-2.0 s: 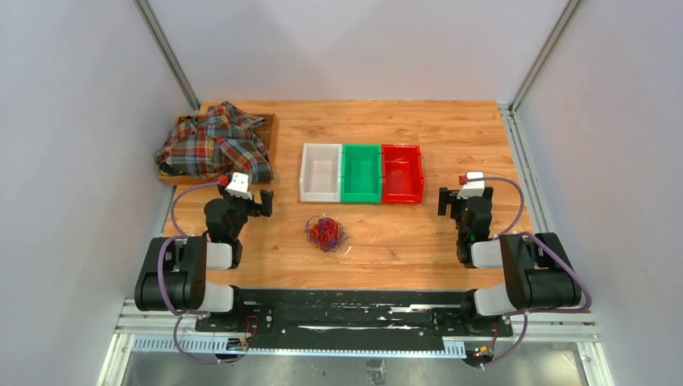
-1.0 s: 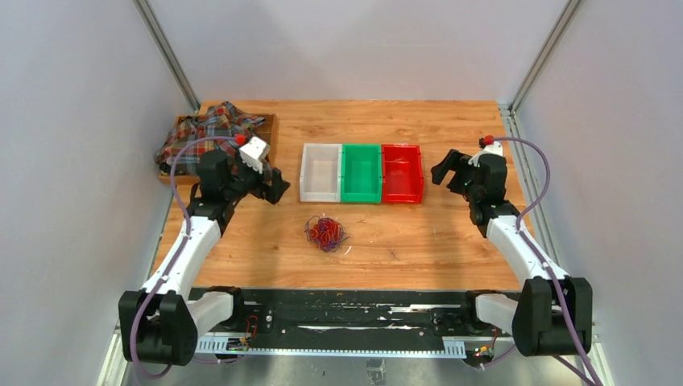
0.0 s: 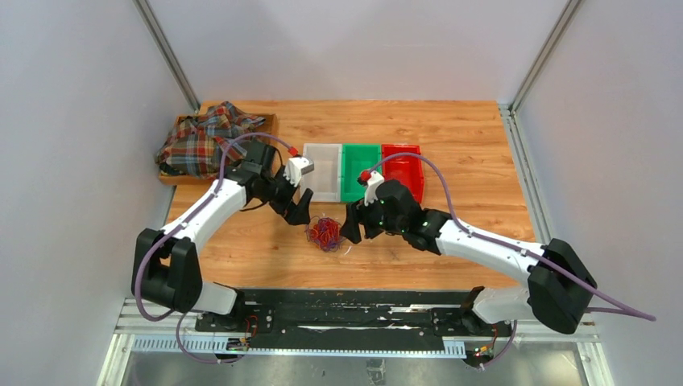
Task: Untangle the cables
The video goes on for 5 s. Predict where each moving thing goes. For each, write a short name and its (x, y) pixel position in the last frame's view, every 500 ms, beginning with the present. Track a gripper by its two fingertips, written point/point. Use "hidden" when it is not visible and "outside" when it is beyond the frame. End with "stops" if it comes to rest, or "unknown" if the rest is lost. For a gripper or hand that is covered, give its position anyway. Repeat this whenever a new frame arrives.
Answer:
tangled red cable bundle: (327, 234) (328, 234) (329, 234) (329, 234) (329, 233) (330, 232) (328, 233) (329, 234) (335, 241) (340, 252) (348, 258)
thin orange cable: (326, 232) (327, 232) (328, 232) (328, 232) (327, 232) (326, 230) (323, 229) (323, 225) (324, 203) (310, 197) (289, 212)
thin purple cable: (328, 235) (329, 235) (330, 236) (330, 236) (330, 235) (331, 233) (330, 233) (331, 235) (339, 243) (343, 254) (349, 261)
thin purple cable: (326, 231) (327, 232) (329, 232) (329, 232) (329, 232) (330, 231) (328, 232) (330, 234) (338, 242) (343, 253) (349, 260)
robot's left gripper: (293, 204)/(310, 221) (307, 221)/(314, 241) (313, 226)/(314, 230) (313, 228)/(314, 233) (313, 229)/(313, 232) (312, 225)/(312, 225) (318, 210)/(318, 210) (324, 199)/(324, 199) (321, 162)/(321, 162) (292, 109)/(292, 109) (284, 168)/(284, 168)
robot's right gripper: (341, 231)/(358, 221) (346, 228)/(360, 221) (353, 229)/(363, 224) (353, 229)/(363, 224) (360, 239)/(369, 235) (356, 243)/(374, 234) (332, 225)/(351, 212) (313, 211)/(326, 201) (314, 225)/(325, 220) (321, 236)/(337, 229) (330, 242)/(350, 231)

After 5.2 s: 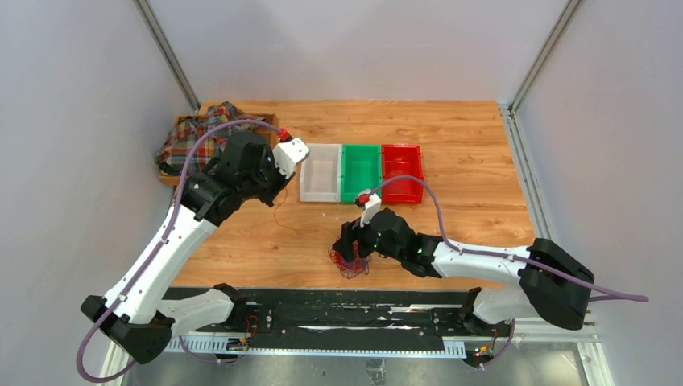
tangled red cable bundle: (350, 260) (349, 258) (349, 257) (349, 257) (345, 253) (333, 241) (333, 239) (334, 241) (336, 251) (338, 260) (338, 260)
thin orange cable: (283, 216) (282, 234) (283, 248) (284, 254) (284, 254) (284, 254) (284, 254) (289, 254) (314, 257) (337, 259) (337, 259)
thin purple cable: (351, 263) (351, 261) (351, 260) (351, 260) (346, 254) (334, 242) (334, 240) (336, 243) (338, 253) (339, 262) (339, 262)
thin purple cable: (351, 262) (350, 260) (350, 258) (350, 258) (346, 253) (334, 241) (334, 239) (335, 242) (337, 252) (339, 262) (339, 262)
robot's left gripper: (283, 184)/(283, 184) (280, 206)/(281, 206) (300, 201)/(310, 225) (308, 210)/(314, 232) (304, 210)/(309, 235) (314, 211)/(319, 233) (322, 214)/(323, 217) (320, 211)/(320, 211) (309, 220)/(316, 238) (321, 244)/(324, 269) (331, 252)/(331, 267)
robot's right gripper: (333, 245)/(350, 235) (346, 254)/(354, 246) (343, 241)/(344, 241) (349, 259)/(354, 254) (338, 236)/(339, 236) (325, 222)/(325, 221) (325, 215)/(325, 214) (331, 217)/(333, 214) (336, 228)/(345, 220) (363, 244)/(373, 237) (373, 241)/(381, 236)

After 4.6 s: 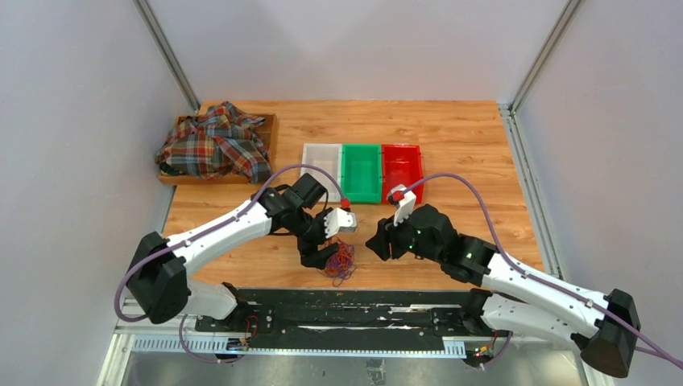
tangled red cable bundle: (338, 260) (338, 260) (338, 258) (342, 240) (340, 242) (337, 242) (321, 236) (337, 271) (348, 275) stops
thin orange cable: (337, 259) (337, 259) (337, 258) (341, 240) (339, 241) (336, 241) (322, 236) (388, 295) (363, 308) (340, 309) (334, 309)
thin purple cable: (339, 262) (339, 262) (337, 260) (341, 238) (340, 241) (337, 241) (321, 234) (339, 235) (332, 186) (324, 156) (320, 154)
thin purple cable: (339, 262) (339, 262) (338, 261) (342, 242) (341, 244) (338, 244) (321, 239) (337, 260) (345, 266) (344, 271) (340, 277)
robot's left gripper: (323, 245)/(325, 268) (333, 255)/(333, 267) (332, 256)/(332, 256) (339, 228)/(339, 228) (337, 229)/(337, 229) (336, 224)/(336, 224) (324, 219)/(324, 219) (350, 210)/(350, 210) (347, 156)/(347, 156) (312, 70)/(312, 70) (311, 79)/(311, 79)
robot's right gripper: (367, 243)/(377, 236) (373, 241)/(381, 237) (370, 241)/(382, 234) (351, 237)/(369, 224) (340, 223)/(357, 209) (335, 222)/(352, 209) (322, 218)/(337, 204) (319, 219)/(335, 207) (322, 219)/(339, 208) (346, 205)/(366, 195) (329, 266)/(347, 246)

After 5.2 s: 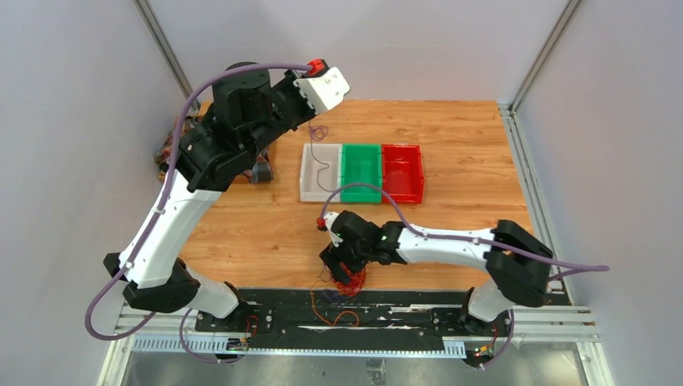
tangled red cable bundle: (348, 277) (345, 249) stops
thin orange cable: (332, 309) (332, 286) (323, 277) (319, 282) stops
thin purple cable: (319, 152) (315, 123) (316, 132) (324, 144) (334, 151) (310, 149) (324, 165) (324, 174) (324, 178) stops
thin purple cable: (338, 279) (332, 243) stops
robot's left gripper: (312, 84)/(312, 84) (310, 86)/(310, 86) (312, 90)/(312, 90) (328, 105)/(328, 105) (333, 116)/(333, 116) (323, 113)/(323, 113) (322, 122)/(322, 122) (326, 146)/(326, 146) (327, 162)/(328, 164) (317, 141)/(333, 166) (316, 222)/(321, 246)
robot's right gripper: (335, 278)/(350, 260) (337, 238)/(338, 237) (334, 237)/(338, 233) (355, 205)/(375, 197) (383, 197)/(400, 194) (384, 203)/(399, 202) (385, 205)/(399, 204) (385, 205)/(399, 204) (386, 203)/(400, 202) (386, 204)/(400, 203) (381, 209)/(395, 208)

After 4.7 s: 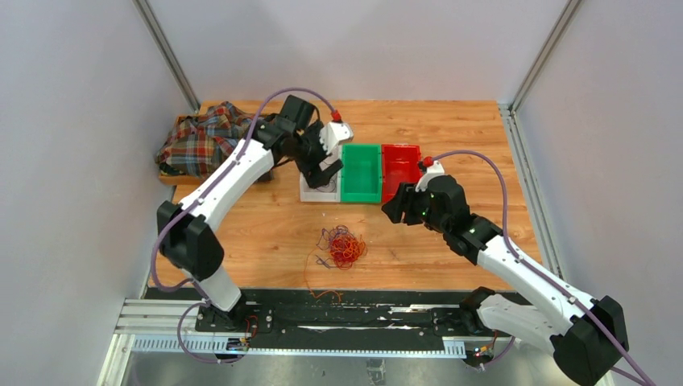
tangled red cable bundle: (344, 248) (344, 248) (344, 248) (345, 248) (345, 243) (345, 243) (344, 241) (342, 237) (341, 234) (337, 234) (335, 237)
thin orange cable: (319, 282) (319, 282) (319, 282) (321, 278) (342, 247) (344, 242) (342, 239) (339, 236) (336, 233) (332, 234) (330, 237)
thin purple cable: (334, 240) (334, 240) (334, 240) (334, 237) (339, 221) (335, 216) (332, 201) (331, 177) (330, 152) (321, 119) (282, 83)
robot's left gripper: (316, 158)/(328, 184) (328, 228)/(327, 252) (332, 230)/(329, 241) (329, 233)/(329, 233) (338, 206)/(338, 206) (340, 184)/(340, 184) (342, 194)/(342, 194) (347, 181)/(347, 181) (327, 118)/(327, 118) (308, 72)/(308, 72) outside
robot's right gripper: (384, 206)/(398, 205) (380, 212)/(391, 210) (384, 220)/(394, 218) (382, 217)/(396, 215) (373, 220)/(390, 214) (351, 207)/(369, 195) (338, 199)/(355, 188) (328, 197)/(344, 190) (333, 211)/(348, 206) (341, 219)/(344, 219) (341, 227)/(342, 226)

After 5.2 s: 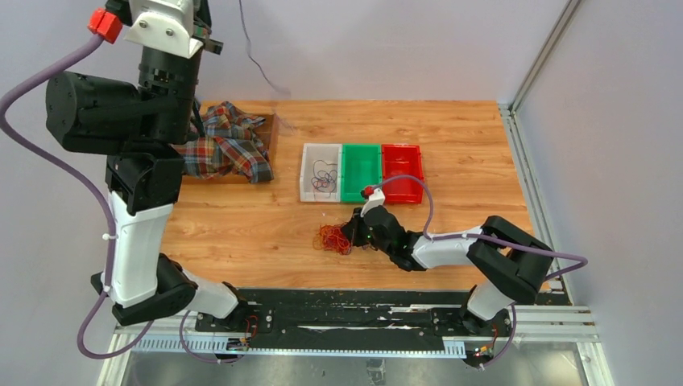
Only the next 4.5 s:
tangled red cable bundle: (335, 239) (335, 239) (348, 236) (355, 241) (360, 248) stops
thin orange cable: (329, 239) (329, 239) (343, 236) (350, 240) (355, 247) stops
thin purple cable: (261, 69) (236, 51) (315, 101) (319, 159) (325, 173) (324, 178) (324, 183) (323, 184) hidden hidden
robot's left gripper: outside outside (302, 77)/(302, 77) (320, 104)/(320, 104) (328, 115)/(328, 115) (330, 143)/(330, 143) (323, 160)/(323, 160) (320, 161)/(333, 180) (343, 212)/(347, 236) (357, 222)/(361, 239)
robot's right gripper: (342, 229)/(342, 229) (344, 230)/(344, 230) (352, 217)/(352, 217) (360, 227)/(360, 227) (365, 232)/(365, 232) (366, 233)/(367, 233) (369, 233)/(370, 233) (369, 234)/(370, 234) (369, 233)/(370, 233) (366, 228)/(367, 228)

